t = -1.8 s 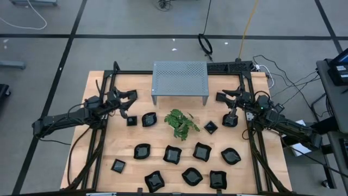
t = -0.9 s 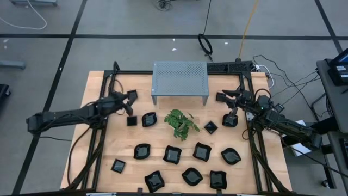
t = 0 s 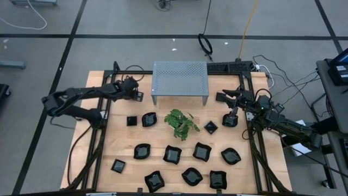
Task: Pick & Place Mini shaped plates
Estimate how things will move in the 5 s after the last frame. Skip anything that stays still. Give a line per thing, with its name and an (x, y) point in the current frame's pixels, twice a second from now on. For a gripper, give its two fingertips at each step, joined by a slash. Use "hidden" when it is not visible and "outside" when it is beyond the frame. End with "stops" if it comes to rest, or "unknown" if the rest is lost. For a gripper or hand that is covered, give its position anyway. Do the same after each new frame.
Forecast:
small black square plate: (132, 95) hidden hidden hidden hidden (139, 86) (147, 84) (162, 79) stops
robot's left gripper: (131, 94)/(137, 95) (133, 94)/(138, 96) (137, 98)/(140, 103) (135, 98)/(138, 103) (137, 98)/(137, 98) (139, 92)/(139, 92) (149, 79)/(149, 79) (163, 82)/(163, 82) (164, 79)/(164, 79) (165, 80)/(166, 81) (165, 79)/(168, 84)

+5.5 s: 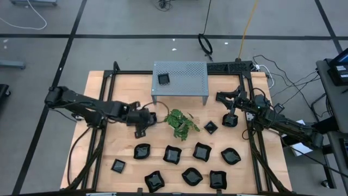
small black square plate: (132, 121) hidden hidden hidden hidden hidden hidden hidden (166, 76) stops
robot's left gripper: (146, 119)/(147, 125) (130, 123)/(131, 129) (131, 123)/(132, 128) (132, 121)/(133, 126) (133, 121)/(134, 124) (138, 124)/(138, 124) (143, 116)/(144, 117) (157, 98)/(157, 98) (168, 82)/(168, 82) (167, 78)/(167, 79) (165, 80)/(165, 80)

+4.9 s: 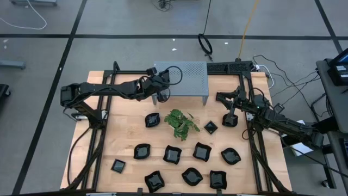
robot's left gripper: (166, 80)/(166, 80) (165, 80)/(165, 80) (164, 79)/(164, 80) (167, 75)/(169, 80) (171, 79)/(174, 84) (174, 84)/(177, 89) stops

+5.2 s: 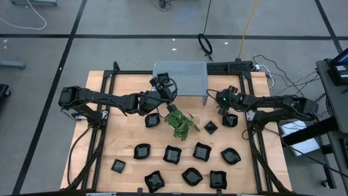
small black square plate: (221, 97) (221, 97) (216, 102) (208, 107) (208, 113) (209, 114) (208, 115) (207, 117) stops
robot's left gripper: (174, 83)/(177, 88) (175, 86)/(178, 91) (174, 87)/(177, 92) (174, 88)/(177, 93) (175, 89)/(177, 94) (175, 89)/(177, 94) (174, 89)/(177, 94) (174, 89)/(177, 94) (174, 90)/(177, 95) (175, 91)/(178, 96) (175, 98)/(177, 104)
robot's right gripper: (220, 101)/(223, 96) (219, 101)/(220, 101) (215, 106)/(215, 106) (208, 111)/(208, 111) (207, 117)/(207, 117) (210, 118)/(210, 118) (207, 123)/(208, 120) (205, 120)/(206, 114) (197, 115)/(198, 110) (198, 106)/(200, 101) (198, 109)/(199, 104)

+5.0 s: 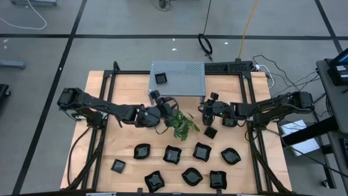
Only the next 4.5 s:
black wavy-edged plate: (152, 120) (152, 120) (152, 120) (152, 120) (152, 120) (155, 120) (162, 117) (171, 104) (182, 81) (179, 79)
robot's left gripper: (175, 98)/(177, 104) (168, 125)/(169, 130) (153, 128)/(153, 133) (153, 123)/(153, 128) (154, 123)/(154, 124) (156, 127)/(156, 127) (160, 125)/(160, 125) (168, 111)/(168, 111) (183, 88)/(183, 89) (180, 84)/(180, 85)
robot's right gripper: (198, 109)/(199, 104) (197, 116)/(197, 111) (196, 120)/(197, 115) stops

